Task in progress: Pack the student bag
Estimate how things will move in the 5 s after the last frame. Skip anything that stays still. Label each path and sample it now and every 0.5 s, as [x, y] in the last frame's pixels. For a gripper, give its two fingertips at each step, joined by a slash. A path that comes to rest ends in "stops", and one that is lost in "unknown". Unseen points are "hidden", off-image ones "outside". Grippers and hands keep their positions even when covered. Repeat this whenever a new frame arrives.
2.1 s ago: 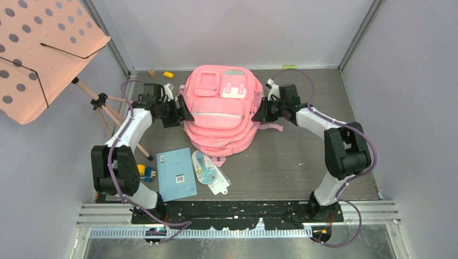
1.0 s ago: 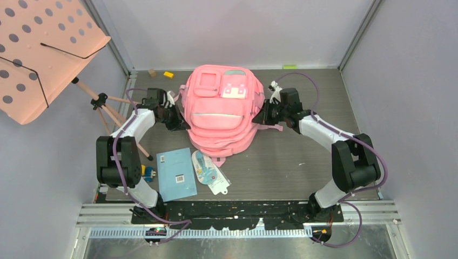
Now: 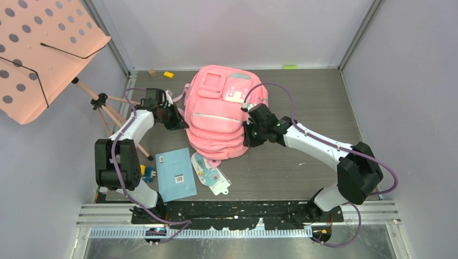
robot's right gripper: [245, 145]/[245, 145] [227, 150]/[228, 150] [207, 147]/[207, 147] [223, 135]/[237, 133] [225, 143]/[241, 141] [226, 141]/[240, 140] [229, 140]/[235, 140] [232, 140]/[234, 140] [238, 140]/[241, 140] [236, 141]/[237, 141] [219, 139]/[219, 139]

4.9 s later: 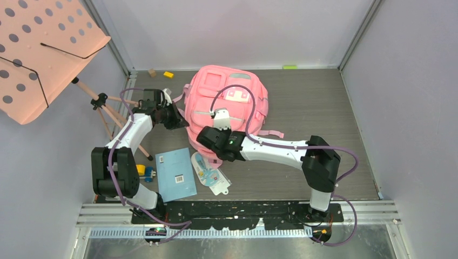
robot's left gripper: [188, 125]/[189, 124] [188, 124]/[189, 124] [185, 127]/[194, 123] [163, 138]/[182, 130] [154, 174]/[171, 160] [156, 176]/[172, 162] [157, 176]/[171, 164] [163, 177]/[175, 168] [162, 179]/[173, 170] [172, 175]/[180, 167] [156, 180]/[172, 165]
robot's right gripper: [222, 140]/[222, 140] [207, 137]/[208, 137] [198, 135]/[213, 131] [202, 138]/[220, 134] [184, 169]/[199, 166] [180, 173]/[195, 171] [179, 173]/[193, 171] [187, 170]/[196, 168] [185, 167]/[193, 165] [177, 162]/[184, 160] [176, 161]/[189, 156]

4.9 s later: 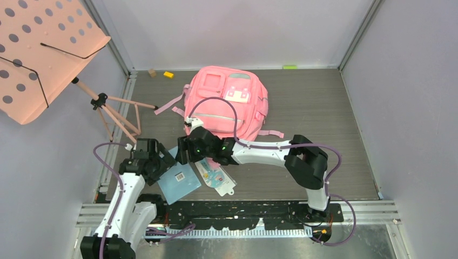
light blue notebook: [174, 175] [176, 173] [178, 172] [181, 168] [184, 163] [186, 158] [187, 152] [184, 155] [179, 160] [172, 171] [168, 177]
blue correction tape blister pack: [210, 171] [211, 171] [211, 171] [214, 170] [217, 170] stops
robot's left gripper: [159, 178]/[175, 163] [155, 182]/[171, 166] [163, 182]/[174, 169] [167, 176]/[176, 167] [168, 167]/[176, 160] [169, 156]/[176, 149] [173, 149]/[179, 144] [178, 143]/[182, 139] [189, 155]/[195, 152] [186, 162]/[196, 156] [170, 158]/[185, 148]
robot's right gripper: [176, 160]/[189, 155] [177, 175]/[190, 170] [181, 168]/[196, 164] [186, 168]/[200, 164] [188, 166]/[202, 163] [188, 163]/[202, 162] [189, 160]/[203, 160] [189, 157]/[202, 157] [188, 160]/[200, 159] [185, 158]/[197, 157] [179, 163]/[189, 162]

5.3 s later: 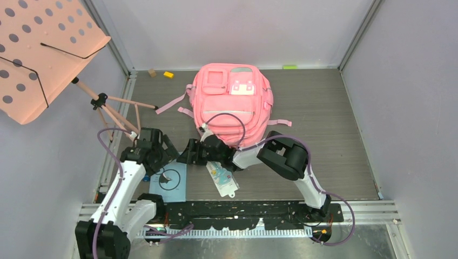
light blue notebook: [168, 177] [169, 176] [179, 170] [194, 169] [195, 169] [200, 171] [205, 167] [210, 162] [215, 155] [213, 150] [217, 142]
blue correction tape blister pack: [220, 168] [220, 168] [224, 169] [237, 169] [238, 169] [239, 168] [243, 167] [246, 166] stops
flat white stationery packet: [223, 178] [223, 178] [225, 178] [233, 180] [234, 180] [236, 180] [239, 179] [241, 178] stops
robot's left gripper: [159, 170]/[177, 157] [149, 177]/[166, 162] [161, 170]/[176, 156] [175, 174]/[191, 161] [180, 179]/[195, 166] [187, 184]/[201, 171] [193, 181]/[199, 177] [197, 170]/[199, 168] [202, 158]/[204, 156] [206, 152]/[206, 151] [207, 150]/[208, 149]
robot's right gripper: [178, 160]/[189, 161] [181, 159]/[193, 159] [190, 159]/[203, 159] [204, 164]/[218, 163] [199, 169]/[213, 167] [202, 168]/[217, 165] [206, 162]/[219, 161] [212, 160]/[226, 158] [217, 162]/[233, 156] [211, 166]/[229, 154] [216, 163]/[224, 157]

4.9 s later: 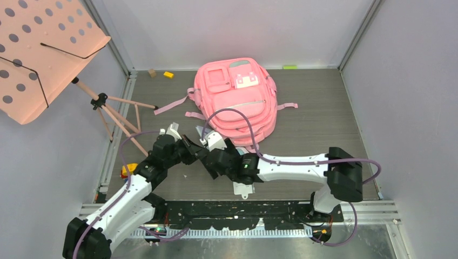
pink backpack: [235, 101] [235, 101] [235, 101] [235, 101] [235, 101] [235, 100] [233, 101] [228, 103] [226, 104] [223, 103] [219, 103]
light blue notebook: [210, 147] [238, 129] [267, 111] [295, 94] [294, 105] [294, 116] [286, 122] [280, 118] [274, 111] [261, 111] [246, 113]
robot's left gripper: [207, 150]/[208, 150] [189, 135]/[203, 129] [195, 119]/[214, 120] [234, 110]/[250, 123] [235, 103]/[249, 118] [243, 109]/[244, 110] [236, 102]/[237, 103] [231, 105]/[232, 106] [230, 106]/[230, 107] [229, 107]/[229, 108] [224, 109]/[225, 109]
robot's right gripper: [212, 166]/[227, 154] [218, 157]/[220, 155] [241, 119]/[243, 118] [300, 98]/[303, 99] [302, 109]/[305, 110] [301, 121]/[304, 122] [292, 128]/[294, 129] [287, 122]/[288, 124] [285, 117]/[287, 118] [267, 116]/[268, 118] [257, 114]/[258, 116]

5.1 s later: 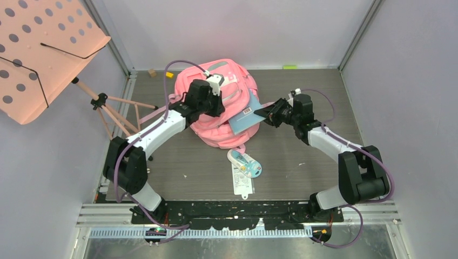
robot's left gripper: [224, 109]/[225, 110] [224, 109]/[225, 110] [224, 111]/[224, 112] [223, 113]/[224, 113] [223, 114]/[224, 114] [223, 114]/[224, 114] [222, 113]/[223, 114] [223, 114]/[224, 114] [223, 114]/[224, 114] [223, 114]/[224, 114] [215, 115]/[229, 116]
robot's right gripper: [255, 113]/[255, 115] [244, 112]/[245, 114] [249, 107]/[258, 116] [256, 120]/[265, 127] [249, 120]/[251, 121] [234, 117]/[235, 118] [234, 119]/[242, 123] [239, 135]/[253, 136] [211, 139]/[225, 136] [219, 136]/[219, 136] [224, 140]/[224, 140]

